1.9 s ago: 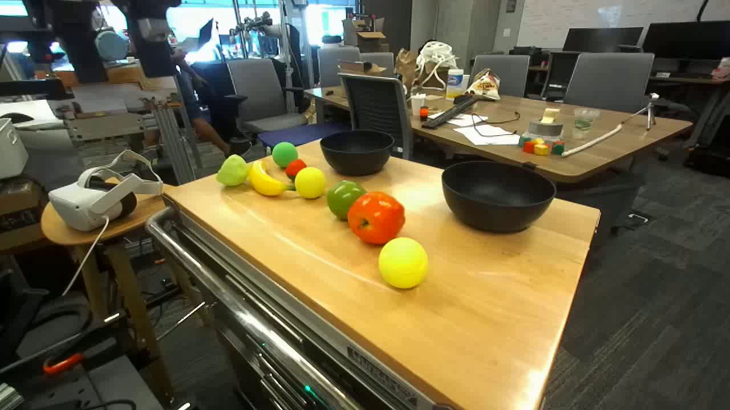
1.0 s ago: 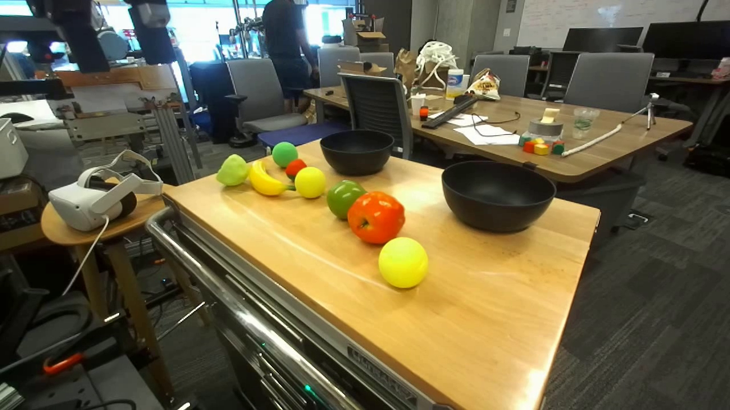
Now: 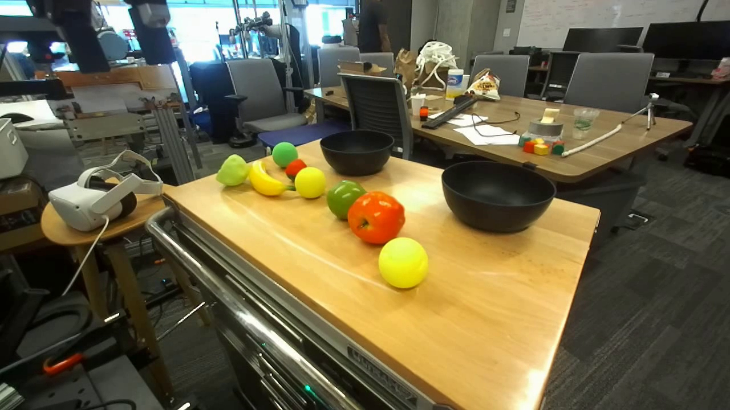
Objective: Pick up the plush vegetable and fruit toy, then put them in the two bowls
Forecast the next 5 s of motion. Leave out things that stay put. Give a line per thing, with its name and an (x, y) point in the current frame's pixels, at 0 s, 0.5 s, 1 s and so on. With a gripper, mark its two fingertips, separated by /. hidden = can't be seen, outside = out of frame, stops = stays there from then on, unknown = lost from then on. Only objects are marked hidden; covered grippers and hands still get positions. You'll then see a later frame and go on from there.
yellow ball-shaped toy fruit: (310, 182) (310, 182) (310, 182) (310, 182) (310, 182) (310, 182) (310, 182) (310, 182) (311, 182) (325, 132) (351, 106)
gripper: (163, 62)/(102, 72) (163, 62)/(102, 72) (163, 62)/(102, 72) (223, 35)/(171, 53) (300, 104)/(254, 97) (306, 113)/(262, 105) (315, 160)/(280, 152) (332, 181)/(299, 172) (322, 190)/(302, 183) (329, 122)/(309, 125) (367, 105)/(349, 111)

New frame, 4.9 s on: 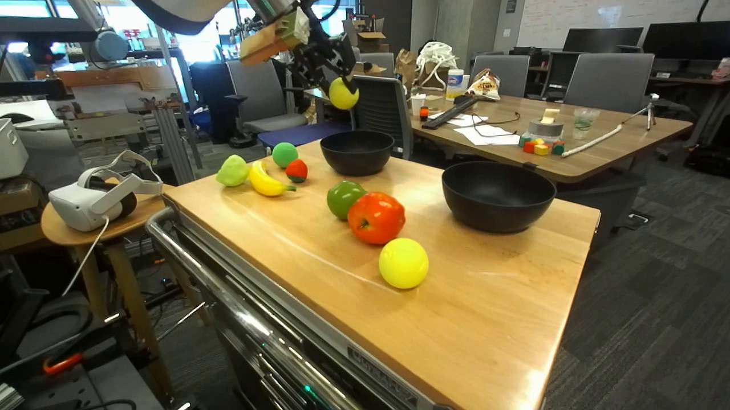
yellow ball-shaped toy fruit: (343, 93) (369, 139) (360, 154) stops
small red toy strawberry: (297, 171) (297, 171) (297, 171) (297, 171) (297, 171) (299, 167) (301, 163) (308, 104) (348, 138) (350, 151) (349, 151)
gripper: (354, 92)/(336, 99) (379, 140)/(361, 142) (343, 135)/(312, 133) (315, 124)/(283, 125) (317, 157)/(287, 152) (315, 180)/(290, 171) (312, 174)/(297, 170) (323, 107)/(306, 113) (364, 142)/(343, 147) (347, 122)/(316, 125) (311, 118)/(277, 118)

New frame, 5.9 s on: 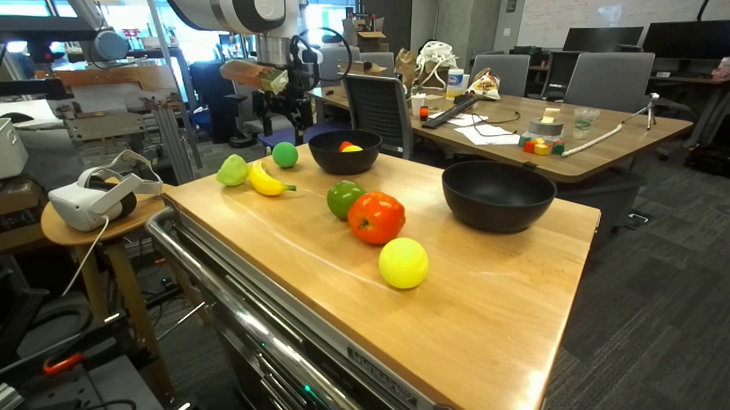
small red toy strawberry: (347, 151) (347, 151) (347, 151) (348, 151) (369, 151) (357, 150) stops
green ball-shaped toy fruit: (285, 155) (286, 155) (286, 155) (295, 147) (334, 99) (355, 104) (342, 149) stops
gripper: (299, 146)/(270, 138) (299, 157)/(270, 149) (294, 162)/(274, 156) (298, 155)/(283, 151) (342, 98)/(325, 98) (363, 110)/(345, 110) (371, 121)/(332, 120) (363, 91)/(318, 104) (342, 91)/(296, 106) (296, 138)/(251, 140) (255, 157)/(209, 158)

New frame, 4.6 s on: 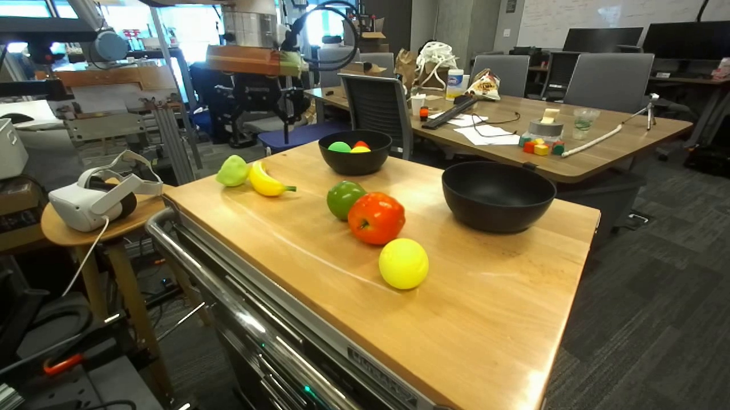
light green plush pear: (233, 171) (233, 171) (230, 171) (224, 172) (227, 170) (280, 126) (341, 96) (398, 105) (408, 110) (454, 110) (474, 133)
gripper: (285, 144)/(240, 145) (251, 160)/(204, 161) (245, 166)/(199, 168) (239, 177)/(209, 179) (237, 172)/(222, 174) (260, 101)/(253, 104) (355, 95)/(350, 100) (411, 100)/(407, 105) (415, 108)/(411, 112) (462, 103)/(456, 109) (490, 127)/(483, 132)

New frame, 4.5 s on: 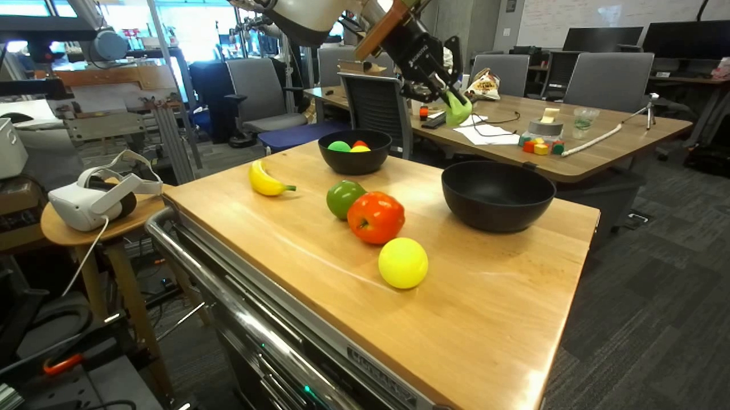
light green plush pear: (457, 110) (475, 134) (463, 161) (509, 195) (520, 202) stops
gripper: (465, 104)/(459, 110) (490, 129)/(483, 134) (479, 155)/(468, 160) (488, 108)/(449, 132) (419, 49)/(377, 71) (391, 78)/(351, 91) (354, 103)/(317, 114) (342, 154)/(306, 163) (349, 180)/(312, 189) (350, 195)/(315, 203) (346, 213)/(331, 216)

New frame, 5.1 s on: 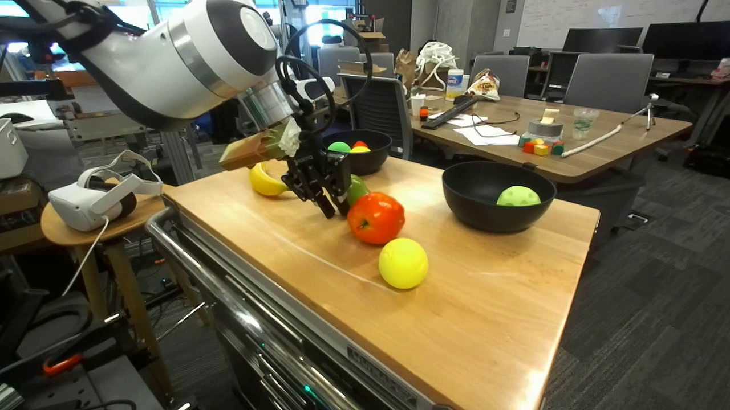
dark green toy avocado: (351, 194) (363, 186) (371, 182) (374, 179) (372, 179) (376, 174) (367, 101) (362, 121) (368, 142) (372, 149) (372, 149)
gripper: (346, 212)/(331, 215) (351, 178)/(315, 192) (370, 164)/(329, 185) (414, 163)/(371, 185) (388, 183)/(346, 191) (393, 183)/(361, 188) (387, 104)/(357, 114) (373, 124)/(347, 132) (393, 111)/(356, 125) (390, 73)/(344, 93) (346, 140)/(305, 145)

